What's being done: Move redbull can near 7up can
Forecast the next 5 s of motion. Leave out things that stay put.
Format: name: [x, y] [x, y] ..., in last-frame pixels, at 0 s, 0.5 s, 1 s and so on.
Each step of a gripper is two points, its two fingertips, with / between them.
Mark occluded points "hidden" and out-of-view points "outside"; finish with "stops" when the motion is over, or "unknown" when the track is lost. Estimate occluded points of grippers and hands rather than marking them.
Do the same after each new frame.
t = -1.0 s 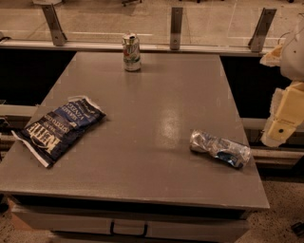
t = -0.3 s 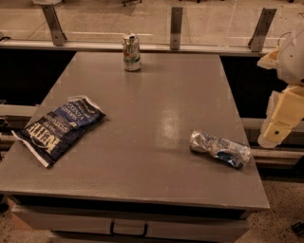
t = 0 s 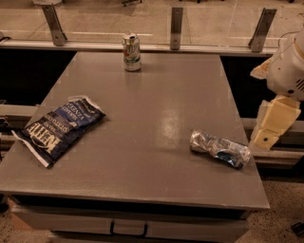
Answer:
crushed silver and blue Red Bull can: [220, 149] [220, 149] [220, 149] [220, 149] [219, 149] [220, 141] [222, 134] [190, 115] [159, 96] [158, 94] [161, 87]
robot gripper: [257, 150]/[252, 74] [241, 163]/[241, 89] [229, 175]/[232, 105] [218, 170]/[221, 124] [212, 159]/[215, 140] [213, 152]/[217, 131] [215, 146]/[220, 125] [184, 127]/[189, 107] [153, 109]/[158, 88] [153, 107]/[157, 86] [156, 98]/[159, 79]

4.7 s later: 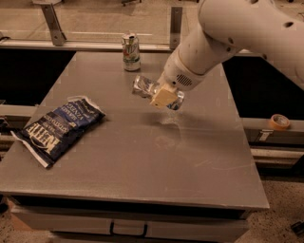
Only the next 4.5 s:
crushed silver and blue Red Bull can: [158, 93] [162, 84] [162, 78] [159, 73] [157, 72] [155, 72] stops
robot gripper: [153, 104]/[157, 84] [157, 95]/[160, 77] [157, 88]/[160, 72] [155, 83]/[158, 67] [152, 81]/[156, 66] [150, 81]/[154, 66] [148, 88]/[153, 61] [150, 91]/[157, 52] [161, 82]/[170, 39] [182, 68]/[199, 8]

